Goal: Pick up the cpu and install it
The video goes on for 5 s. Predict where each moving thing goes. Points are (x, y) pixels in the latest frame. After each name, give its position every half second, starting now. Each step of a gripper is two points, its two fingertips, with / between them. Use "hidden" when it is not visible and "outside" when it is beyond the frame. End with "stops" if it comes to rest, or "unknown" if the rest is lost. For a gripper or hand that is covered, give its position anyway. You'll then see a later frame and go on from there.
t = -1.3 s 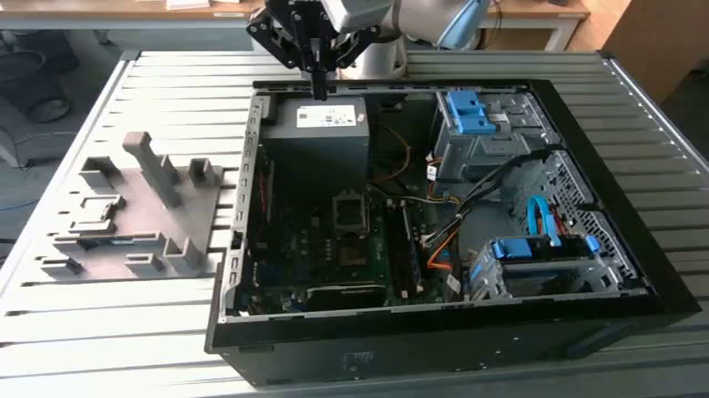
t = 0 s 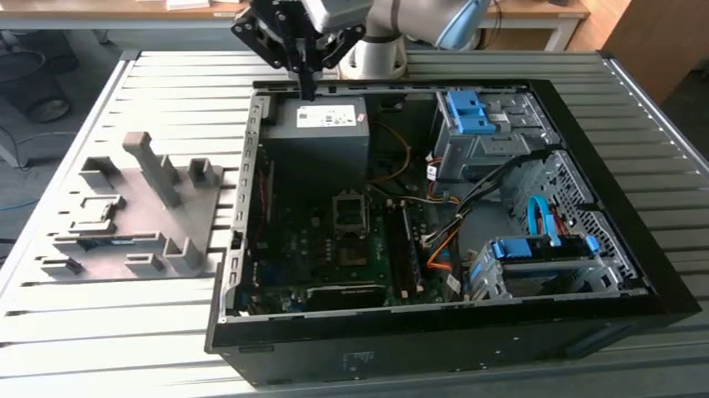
gripper: (309, 98)/(309, 98) (290, 99)/(290, 99) (270, 99)/(270, 99) (251, 100)/(250, 100) (233, 101)/(233, 101) (219, 101)/(219, 101) (204, 102)/(204, 102) (190, 102)/(189, 102) (175, 103)/(175, 103) (159, 103)/(159, 103) (145, 104)/(145, 104)

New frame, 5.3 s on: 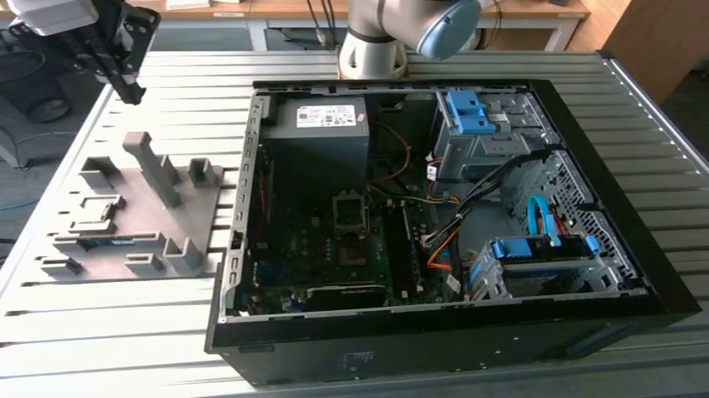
gripper: (137, 104)/(137, 104) (124, 104)/(124, 104) (112, 105)/(112, 105) (101, 105)/(100, 105) (89, 106)/(89, 106) (78, 106)/(78, 106) (66, 107)/(66, 107) (55, 108)/(55, 108) (53, 113)/(53, 113) (56, 119)/(56, 119) (53, 125)/(53, 125)

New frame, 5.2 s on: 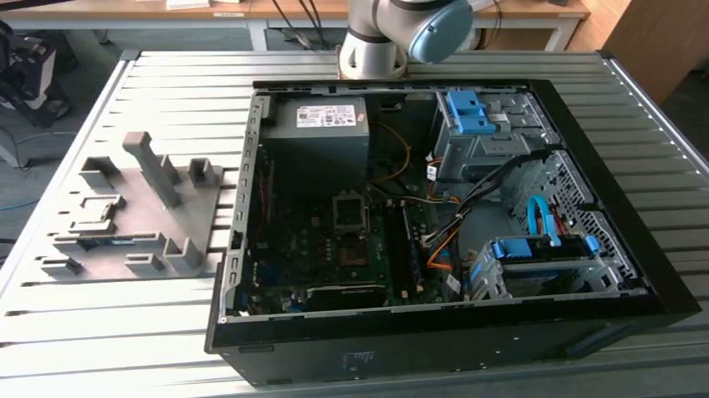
gripper: (51, 128)/(51, 128) (50, 133)/(50, 133) (52, 139)/(52, 139) (54, 144)/(54, 144) (57, 150)/(57, 150) (60, 155)/(60, 155) (63, 160)/(63, 160) (66, 164)/(66, 165) (69, 169)/(69, 169) (71, 173)/(71, 173) (74, 177)/(74, 177)

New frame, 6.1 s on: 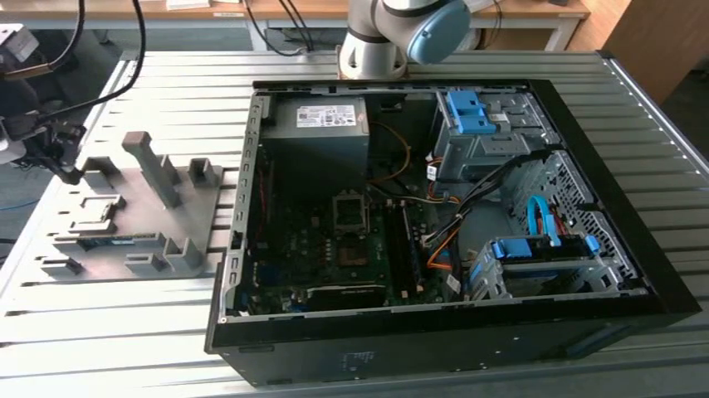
gripper: (81, 185)/(81, 185) (84, 187)/(84, 187) (83, 190)/(83, 190) (81, 193)/(81, 193) (81, 193)/(81, 193) (81, 193)/(81, 193) (84, 193)/(79, 193) (91, 193)/(71, 193) (97, 191)/(63, 193) stops

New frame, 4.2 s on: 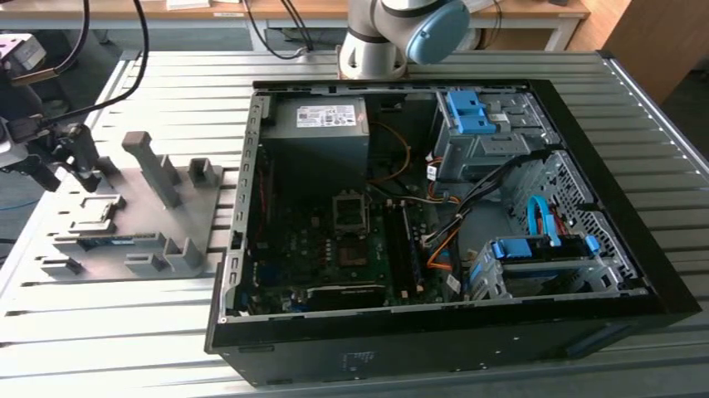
gripper: (97, 191)/(63, 193) (99, 187)/(65, 188) (98, 188)/(64, 189) (98, 189)/(64, 190) (99, 191)/(65, 192) (100, 192)/(66, 193) (102, 194)/(68, 195) (105, 198)/(72, 199) (108, 201)/(75, 202) (112, 205)/(80, 206) (115, 207)/(82, 209)

